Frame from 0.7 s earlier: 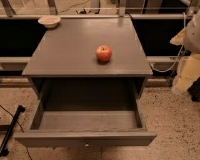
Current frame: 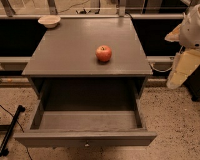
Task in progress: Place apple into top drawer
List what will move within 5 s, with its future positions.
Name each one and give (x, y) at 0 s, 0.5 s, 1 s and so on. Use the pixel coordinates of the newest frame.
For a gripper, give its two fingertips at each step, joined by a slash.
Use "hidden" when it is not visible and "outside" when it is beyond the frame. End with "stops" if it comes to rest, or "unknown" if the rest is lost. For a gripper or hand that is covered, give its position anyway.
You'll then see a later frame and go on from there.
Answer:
red apple: (104, 53) (104, 53) (104, 53) (104, 53) (104, 53) (104, 53) (104, 52) (105, 51) (106, 49) (105, 51) (92, 60)
robot gripper with yellow fingers: (165, 38)/(171, 87) (143, 33)/(151, 75) (121, 28)/(131, 62) (103, 28)/(114, 58) (99, 35)/(107, 63) (98, 44)/(103, 62) (98, 46)/(102, 60) (98, 44)/(103, 59) (98, 42)/(104, 57) (97, 44)/(104, 59) (81, 53)/(93, 71)

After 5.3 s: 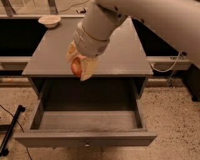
red apple: (81, 67) (72, 74) (66, 80) (61, 85) (59, 92) (60, 100) (60, 108) (59, 110) (58, 113) (59, 115) (59, 115)
robot gripper with yellow fingers: (68, 60)/(83, 80) (58, 69)/(74, 87) (52, 75)/(69, 92) (47, 82)/(65, 97) (46, 90)/(65, 103) (48, 99)/(66, 109) (50, 108)/(67, 116) (48, 110)/(66, 118) (47, 113)/(65, 121) (46, 113)/(69, 122) (41, 108)/(78, 121)

